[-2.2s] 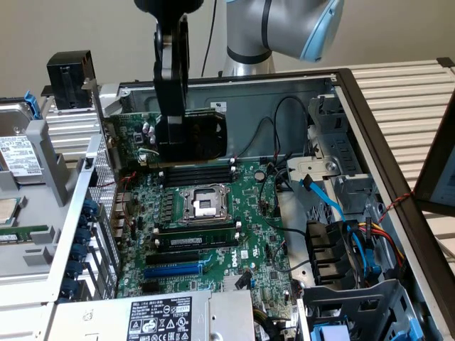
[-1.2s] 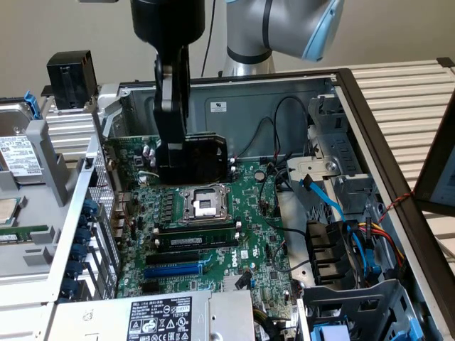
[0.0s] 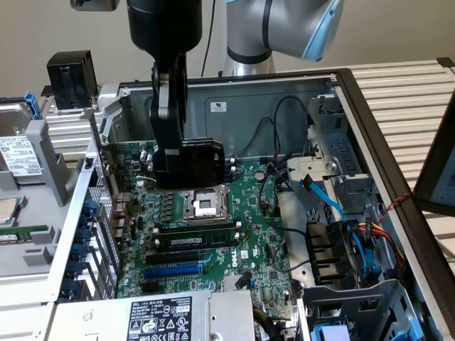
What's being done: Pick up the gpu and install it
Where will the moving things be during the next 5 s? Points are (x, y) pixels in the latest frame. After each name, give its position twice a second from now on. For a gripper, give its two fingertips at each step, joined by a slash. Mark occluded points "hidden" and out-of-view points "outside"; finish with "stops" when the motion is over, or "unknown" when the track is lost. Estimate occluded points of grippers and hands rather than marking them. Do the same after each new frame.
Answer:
green graphics card with black cooler: (163, 166) (160, 171) (160, 176) (159, 181) (159, 187) (158, 193) (158, 202) (159, 210) (160, 216) (161, 221) (161, 225)
black two-finger gripper: (173, 171)/(173, 166) (171, 177)/(171, 172) (170, 182)/(170, 177) (170, 187)/(170, 182) (169, 193)/(169, 188) (168, 200)/(168, 195) (168, 209)/(168, 205) (169, 218)/(169, 213) (169, 223)/(169, 218) (170, 229)/(170, 224) (170, 232)/(170, 227)

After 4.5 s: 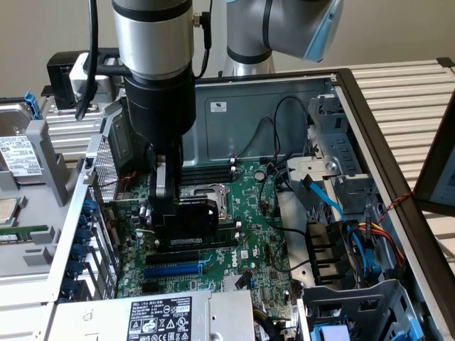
green graphics card with black cooler: (161, 221) (161, 225) (162, 228) (162, 230) (162, 231) (162, 231) (162, 232) (162, 232) (161, 234) (161, 237) (161, 240)
black two-finger gripper: (170, 229)/(170, 224) (170, 232)/(170, 227) (171, 235)/(171, 230) (171, 237)/(171, 232) (171, 238)/(171, 233) (171, 238)/(171, 233) (171, 239)/(171, 234) (170, 239)/(170, 234) (170, 241)/(170, 236) (171, 244)/(171, 239) (170, 246)/(170, 241)

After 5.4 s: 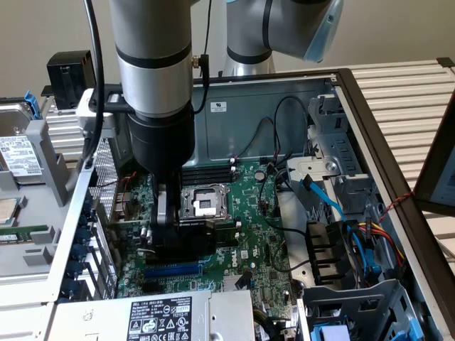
black two-finger gripper: (170, 248)/(170, 243) (170, 250)/(170, 245) (170, 251)/(170, 246) (170, 251)/(170, 246) (170, 252)/(170, 247) (170, 253)/(170, 248) (169, 254)/(169, 249) stops

